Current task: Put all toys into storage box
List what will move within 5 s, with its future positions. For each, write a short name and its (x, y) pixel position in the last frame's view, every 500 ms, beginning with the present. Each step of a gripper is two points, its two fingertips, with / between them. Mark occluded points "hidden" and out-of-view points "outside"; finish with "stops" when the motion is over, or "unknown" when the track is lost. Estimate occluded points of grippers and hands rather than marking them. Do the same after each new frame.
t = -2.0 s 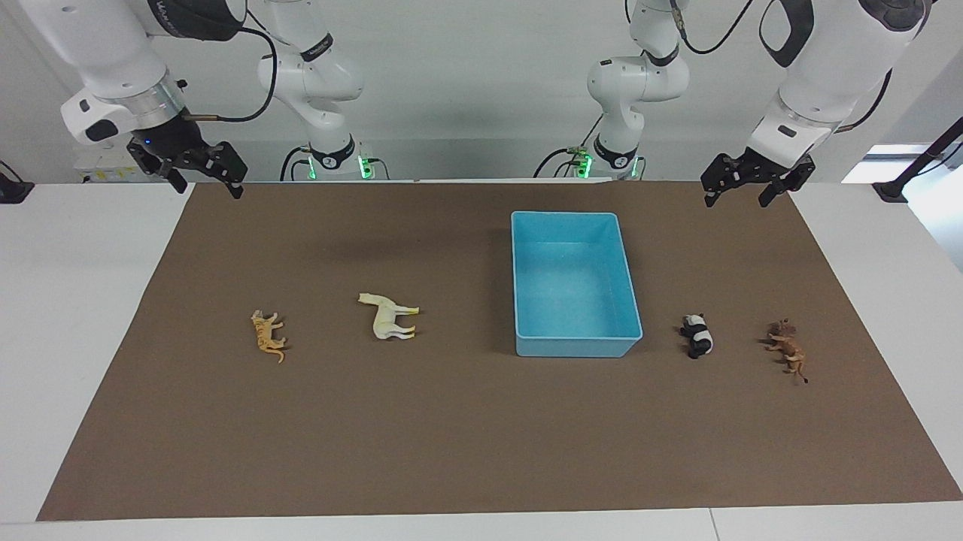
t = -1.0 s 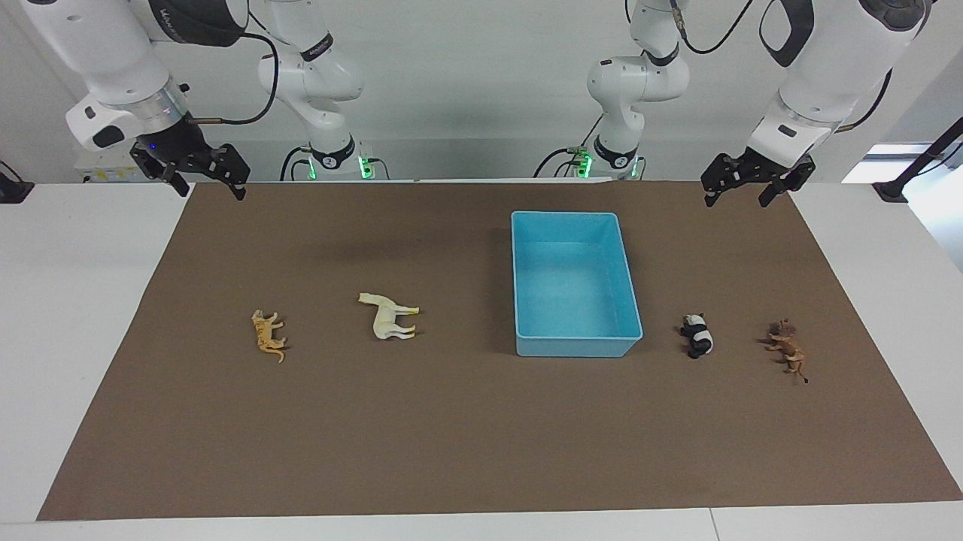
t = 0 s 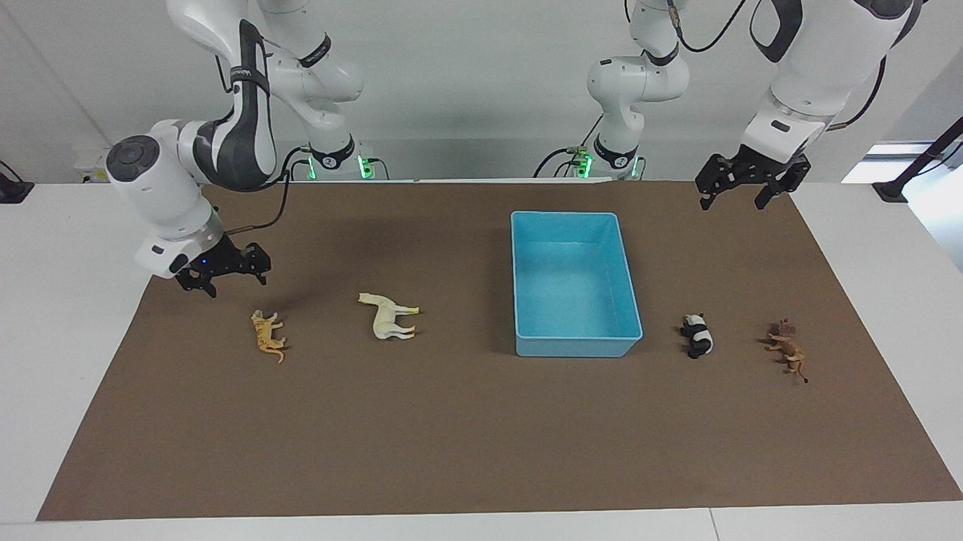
orange toy tiger: (268, 334) (268, 334) (268, 334) (268, 334) (267, 336) (268, 332) (250, 296) (283, 279) (416, 235) (539, 226) (556, 268)
black and white toy panda: (697, 335) (697, 335) (697, 335) (694, 337) (687, 337) (703, 322) (616, 280) (601, 290) (548, 291) (542, 290) (540, 290)
robot's left gripper: (708, 207)/(759, 205) (701, 258)/(747, 252) (698, 334)/(740, 328) (687, 345)/(728, 340) (676, 346)/(709, 343) (695, 333)/(704, 332) (618, 284)/(618, 284) (591, 284)/(609, 279) (653, 286)/(696, 278) (766, 317)/(815, 317) (781, 350)/(828, 349)
robot's right gripper: (217, 295)/(263, 284) (235, 326)/(278, 310) (254, 340)/(295, 323) (247, 339)/(284, 325) (255, 338)/(280, 329) (257, 333)/(283, 325) (241, 290)/(270, 284) (248, 274)/(279, 269) (407, 230)/(436, 230) (528, 222)/(554, 224) (551, 248)/(580, 252)

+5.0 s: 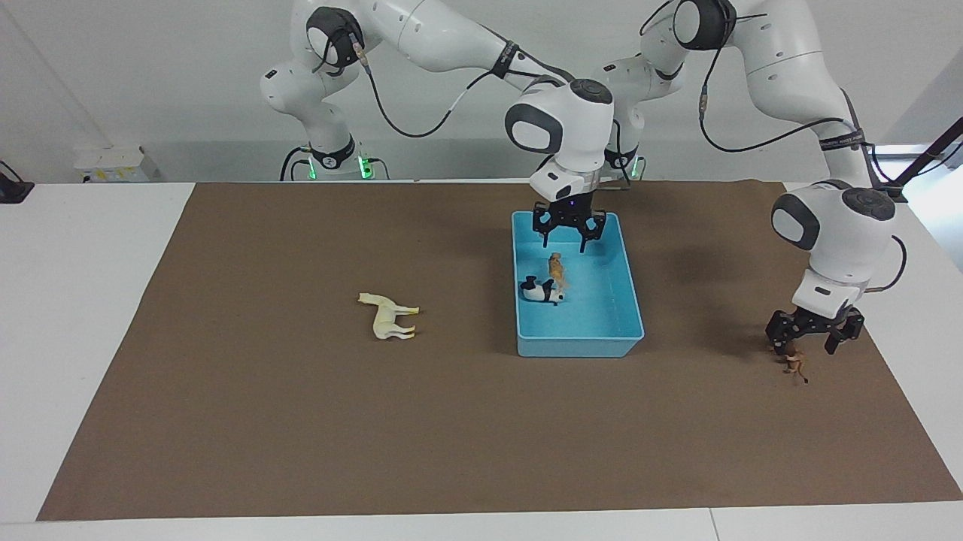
cream toy horse: (388, 316) (388, 316) (388, 316) (388, 316) (388, 316) (390, 318) (432, 293) (503, 252) (547, 245) (565, 258) (567, 286)
brown toy lion: (785, 347) (786, 347) (787, 348) (779, 350) (734, 322) (628, 283) (575, 280) stops
robot's left gripper: (784, 352)/(831, 350) (776, 363)/(818, 356) (775, 358)/(813, 350) (782, 358)/(795, 354) (747, 342)/(760, 338) (613, 283)/(626, 277) (570, 282)/(601, 267) (604, 252)/(640, 234) (679, 220)/(725, 212) (715, 211)/(764, 210) (709, 207)/(759, 206)
robot's right gripper: (548, 247)/(580, 251) (492, 252)/(536, 265) (389, 304)/(435, 316) (362, 316)/(405, 322) (364, 319)/(405, 321) (372, 325)/(401, 325) (386, 318)/(405, 318) (494, 255)/(515, 256) (529, 247)/(549, 247) (550, 264)/(569, 265) (549, 274)/(577, 276)

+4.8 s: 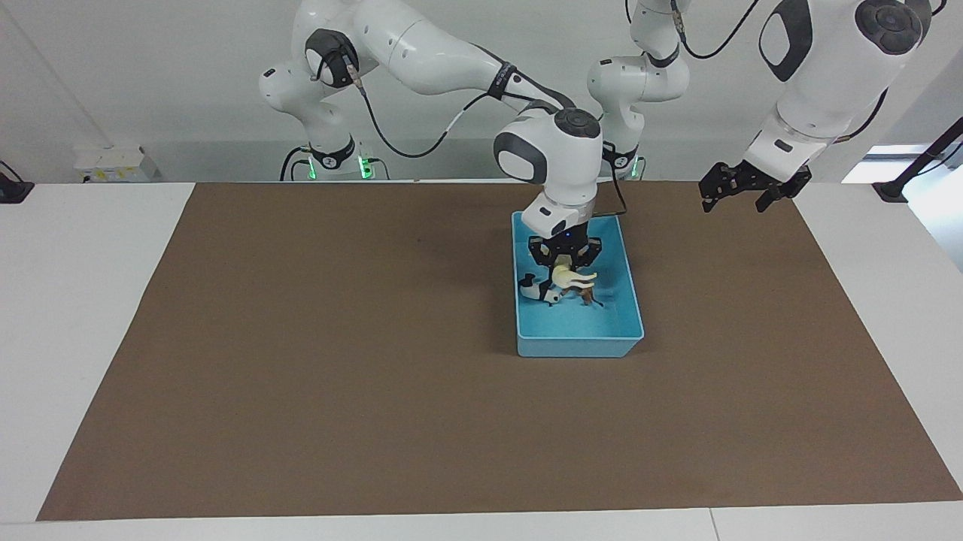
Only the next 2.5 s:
cream toy horse: (567, 274) (566, 313) stops
robot's right gripper: (552, 277)/(571, 278) (529, 268)/(573, 274) (374, 282)/(428, 292) (251, 291)/(307, 295) (231, 220)/(285, 222) (200, 201)/(254, 205)

